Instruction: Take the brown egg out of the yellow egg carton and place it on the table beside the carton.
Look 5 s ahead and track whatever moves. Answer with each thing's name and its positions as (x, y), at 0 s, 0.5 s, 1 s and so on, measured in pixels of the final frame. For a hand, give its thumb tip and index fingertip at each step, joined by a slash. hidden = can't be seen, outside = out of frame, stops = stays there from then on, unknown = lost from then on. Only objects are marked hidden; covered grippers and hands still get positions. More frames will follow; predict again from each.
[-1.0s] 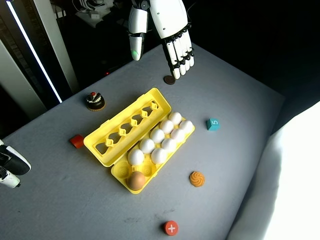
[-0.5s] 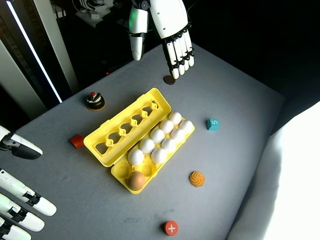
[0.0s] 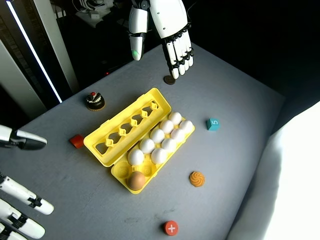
brown egg: (136, 181) (136, 181) (136, 181) (136, 181) (136, 181) hidden hidden hidden hidden (117, 210) (117, 210)
left robot hand: (45, 143)/(51, 211) (63, 151)/(74, 201) (93, 159)/(113, 197) (112, 162)/(133, 191) (125, 169)/(143, 191) (130, 166)/(149, 184) (131, 169)/(150, 186) (133, 172)/(154, 190) (127, 182)/(148, 203) (114, 195)/(132, 218) (115, 195)/(132, 217)

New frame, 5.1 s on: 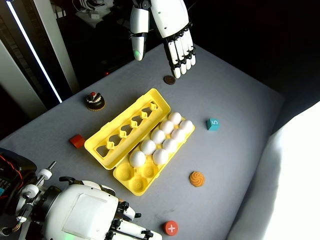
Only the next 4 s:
brown egg: (117, 211) hidden hidden hidden hidden (109, 228) (113, 228) (121, 228) (126, 229)
left robot hand: (115, 195)/(133, 217) (115, 195)/(133, 216) (114, 195)/(133, 215) (116, 194)/(137, 216) (120, 194)/(142, 218) (104, 215)/(121, 234) (84, 217)/(101, 239) (61, 207)/(82, 239) (32, 179)/(26, 219)

